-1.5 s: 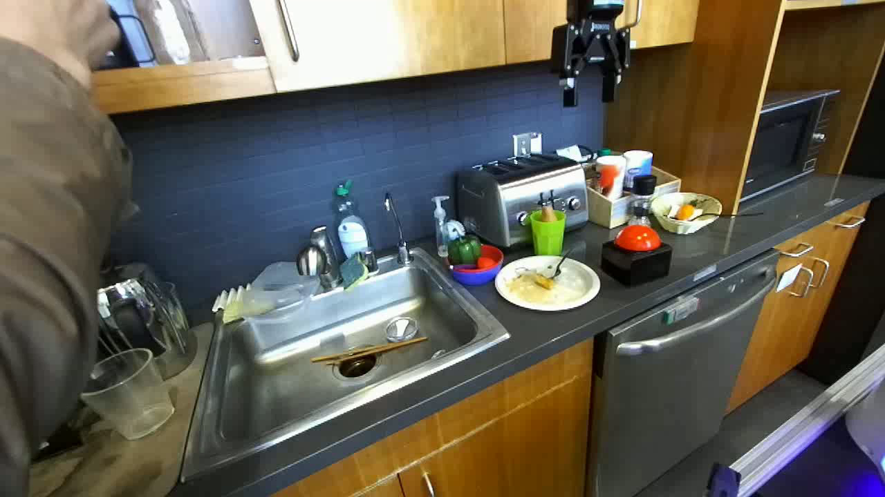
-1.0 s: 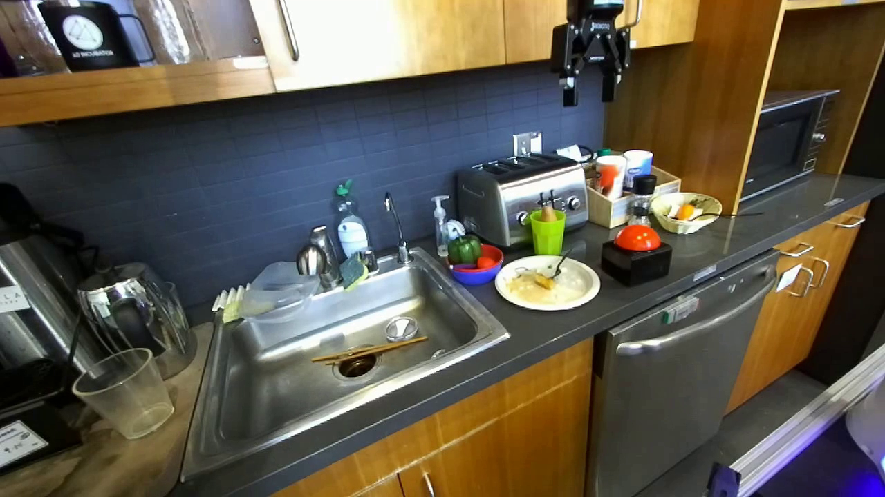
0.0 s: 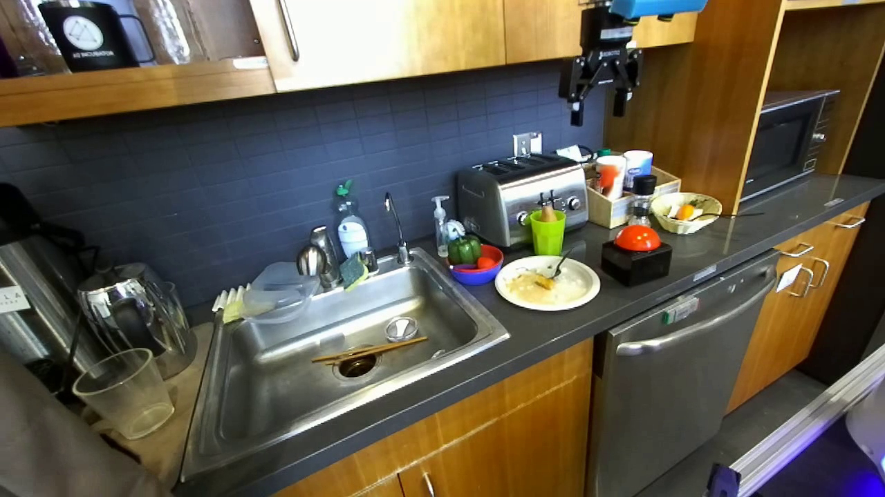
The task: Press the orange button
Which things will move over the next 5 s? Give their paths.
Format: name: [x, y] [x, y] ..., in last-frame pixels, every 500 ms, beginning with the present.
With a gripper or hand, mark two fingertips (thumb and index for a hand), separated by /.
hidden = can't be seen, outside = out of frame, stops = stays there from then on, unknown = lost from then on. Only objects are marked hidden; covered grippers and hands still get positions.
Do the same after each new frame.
green and white packet: hidden hidden hidden hidden hidden hidden hidden hidden hidden [239, 81] [151, 153]
human hand on the right: outside outside outside outside outside outside outside outside outside [261, 79]/[283, 83] [171, 137]/[196, 137]
gripper: [616, 116]/[578, 124] [637, 128]/[596, 135] [660, 132]/[617, 137] [680, 139]/[635, 143] [684, 144]/[638, 146] [687, 147]/[640, 146] [689, 151]/[642, 149] [691, 157]/[644, 155] [689, 167]/[651, 166] [682, 173]/[671, 173] [666, 169]/[665, 169]

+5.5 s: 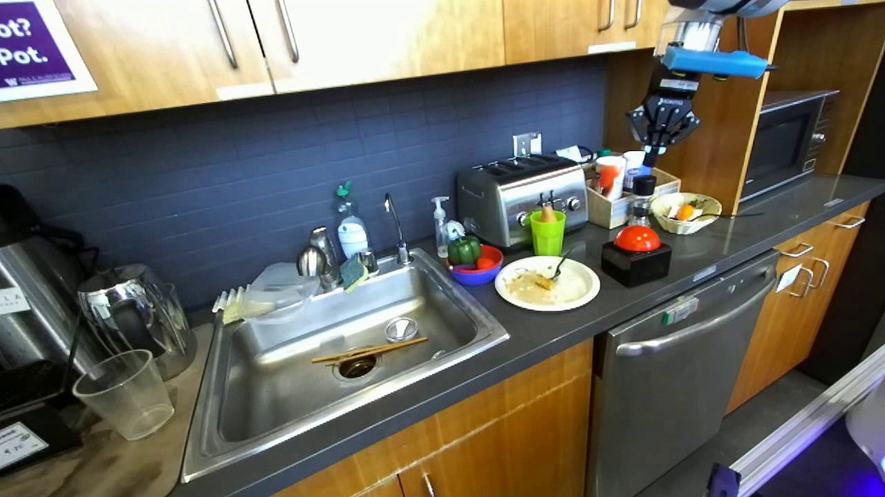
gripper: [648, 166]/[648, 166] [647, 166]/[647, 166] [642, 171]/[641, 171] [645, 175]/[633, 174] [646, 175]/[633, 174] [650, 173]/[626, 172] [660, 167]/[619, 167] [655, 177]/[621, 178] [643, 189]/[633, 190] [649, 204]/[649, 204] [650, 208]/[649, 208]

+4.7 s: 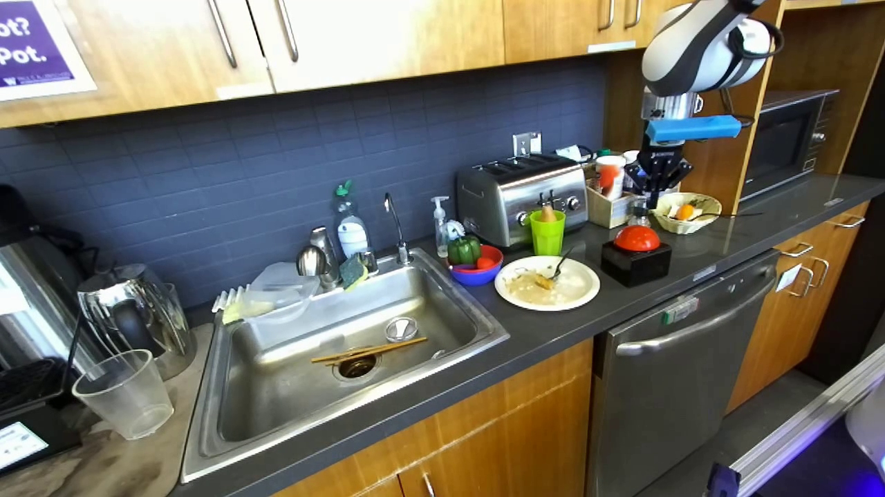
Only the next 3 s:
gripper: [651, 208]/[651, 208] [650, 212]/[649, 212] [643, 217]/[642, 217] [640, 220]/[639, 220] [639, 227]/[639, 227] stops

